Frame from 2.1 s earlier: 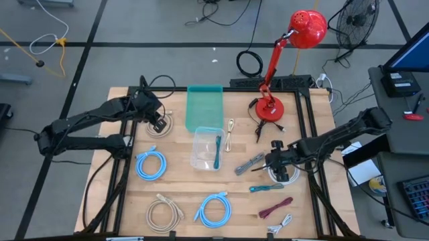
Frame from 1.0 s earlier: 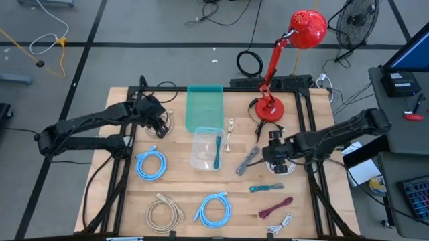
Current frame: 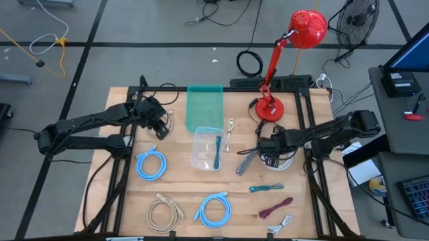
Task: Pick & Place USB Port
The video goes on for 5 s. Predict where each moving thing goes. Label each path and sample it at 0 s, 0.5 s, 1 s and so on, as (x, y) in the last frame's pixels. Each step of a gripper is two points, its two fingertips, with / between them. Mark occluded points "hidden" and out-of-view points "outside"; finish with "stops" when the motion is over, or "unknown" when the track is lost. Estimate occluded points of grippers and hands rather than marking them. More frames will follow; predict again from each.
white coiled cable: (278, 157) (277, 156) (277, 156) (281, 154) (280, 155) (276, 159) (276, 158) (276, 159) (269, 161) (240, 141) (217, 114)
robot's left gripper: (166, 124)/(167, 125) (166, 124)/(166, 125) (166, 124)/(167, 125) (166, 124)/(167, 125) (167, 126)/(167, 127) (167, 126)/(167, 127) (167, 126)/(167, 127) (167, 126)/(167, 127) (168, 124)/(169, 125) (173, 122)/(174, 123) (179, 112)/(180, 112)
robot's right gripper: (271, 150)/(272, 143) (285, 145)/(288, 137) (284, 151)/(289, 146) (285, 150)/(291, 145) (283, 152)/(288, 147) (281, 150)/(286, 144) (283, 148)/(289, 143) (286, 151)/(288, 150) (277, 157)/(278, 157) (240, 135)/(241, 135) (222, 107)/(223, 106)

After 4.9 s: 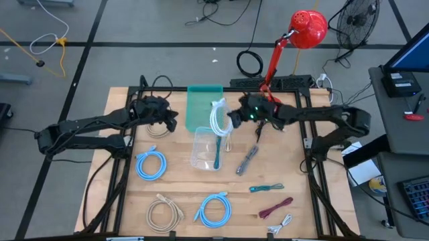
white coiled cable: (221, 118) (200, 100) (200, 96) (202, 98) (204, 100) (204, 102) stops
robot's right gripper: (227, 113)/(228, 112) (208, 93)/(209, 93) (210, 91)/(211, 91) (210, 93)/(211, 93) (214, 98)/(214, 98) (214, 98)/(216, 97) (209, 100)/(212, 98) (207, 116)/(209, 114) (211, 152)/(212, 148) (251, 150)/(251, 148) (272, 120)/(273, 120)

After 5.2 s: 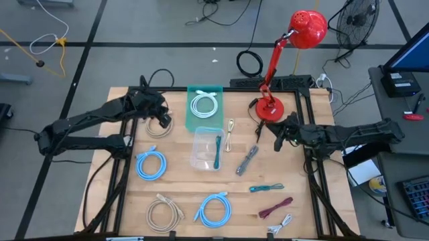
beige coiled cable: (159, 124) (159, 124) (159, 124) (159, 124) (159, 124) (159, 124) (159, 124) (159, 124) (159, 124) (159, 115) (176, 97)
robot's left gripper: (168, 109)/(169, 110) (162, 129)/(162, 130) (172, 136)/(172, 137) (166, 132)/(166, 133) (164, 124)/(166, 132) (161, 125)/(163, 133) (162, 127)/(164, 134) (161, 130)/(164, 137) (161, 134)/(163, 139) (160, 128)/(160, 129) (177, 108)/(177, 109)

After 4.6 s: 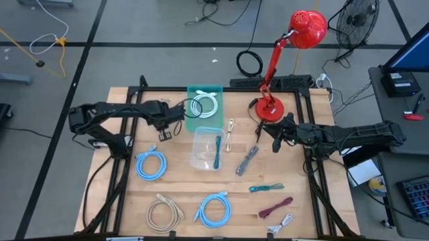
beige coiled cable: (160, 112) (180, 94) hidden hidden hidden hidden hidden hidden hidden hidden (205, 108)
robot's left gripper: (159, 123)/(160, 124) (183, 106)/(183, 108) (199, 115)/(199, 117) (206, 116)/(206, 118) (206, 116)/(206, 117) (206, 119)/(206, 120) (206, 117)/(207, 121) (207, 117)/(207, 122) (207, 119)/(207, 119) (211, 123)/(211, 125) (204, 152)/(204, 155)

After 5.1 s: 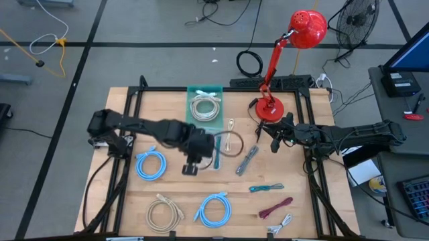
gray bundled cable: (248, 161) (248, 161) (248, 161) (248, 161) (248, 161) (247, 161) (247, 162) (241, 156) (234, 150) (227, 143) (227, 147)
robot's left gripper: (203, 156)/(202, 159) (198, 152)/(198, 155) (211, 139)/(212, 142) (208, 129)/(209, 132) (206, 131)/(206, 134) (205, 133)/(206, 136) (205, 133)/(206, 136) (206, 133)/(206, 136) (207, 130)/(208, 133) (186, 107)/(189, 109) (194, 126)/(194, 129)
robot's right gripper: (263, 127)/(264, 125) (263, 127)/(264, 125) (262, 130)/(263, 128) (254, 147)/(254, 143) (248, 155)/(247, 145) (251, 160)/(250, 150) (250, 162)/(249, 153) (250, 159)/(249, 152) (245, 154)/(245, 153) (233, 144)/(233, 143) (229, 145)/(229, 144)

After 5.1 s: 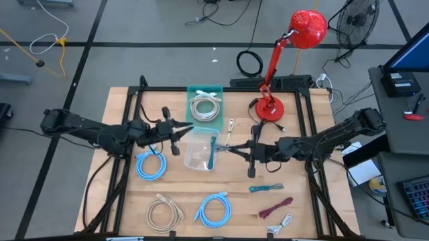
gray bundled cable: (227, 149) (225, 148) (225, 148) (224, 148) (224, 147) (224, 145) (221, 145) (220, 145) (219, 145) (214, 137) (192, 135)
robot's left gripper: (194, 124)/(194, 128) (212, 139)/(211, 143) (218, 146)/(217, 150) (219, 140)/(218, 150) (220, 138)/(219, 150) (221, 138)/(219, 149) (230, 140)/(229, 152) (226, 143)/(224, 154) (225, 148)/(224, 151) (221, 139)/(221, 139) (197, 134)/(197, 134)
robot's right gripper: (228, 148)/(229, 147) (226, 148)/(226, 147) (226, 148)/(226, 147) (226, 148)/(226, 147) (226, 147)/(226, 146) (225, 145)/(226, 145) (223, 145)/(223, 144) (223, 145)/(223, 144) (223, 146)/(223, 145) (225, 143)/(226, 139) (233, 145)/(236, 137)

